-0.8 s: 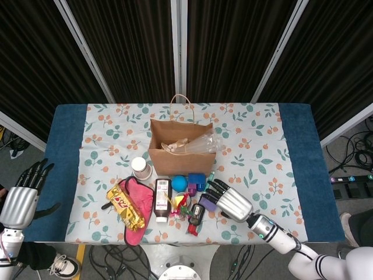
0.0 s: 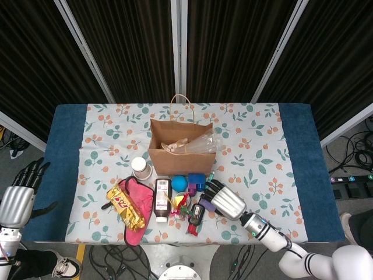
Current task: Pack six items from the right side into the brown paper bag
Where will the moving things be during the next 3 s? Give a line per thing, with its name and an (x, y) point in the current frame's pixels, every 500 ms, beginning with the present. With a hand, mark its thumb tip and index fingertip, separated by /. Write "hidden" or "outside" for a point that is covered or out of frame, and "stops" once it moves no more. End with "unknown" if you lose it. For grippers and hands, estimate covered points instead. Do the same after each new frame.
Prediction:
purple cube: (209, 202) (211, 201) (211, 186) (185, 142) (164, 132) (164, 143) (164, 143)
left robot hand: (57, 202)/(50, 163) (57, 202)/(49, 162) (63, 205)/(57, 164) (64, 205)/(59, 163) (64, 203)/(57, 161) (66, 202)/(61, 161) (71, 204)/(68, 164)
right robot hand: (215, 211)/(202, 196) (217, 209)/(205, 195) (220, 199)/(208, 183) (192, 158)/(182, 135) (171, 137)/(162, 109) (189, 129)/(184, 93) (270, 162)/(274, 122)

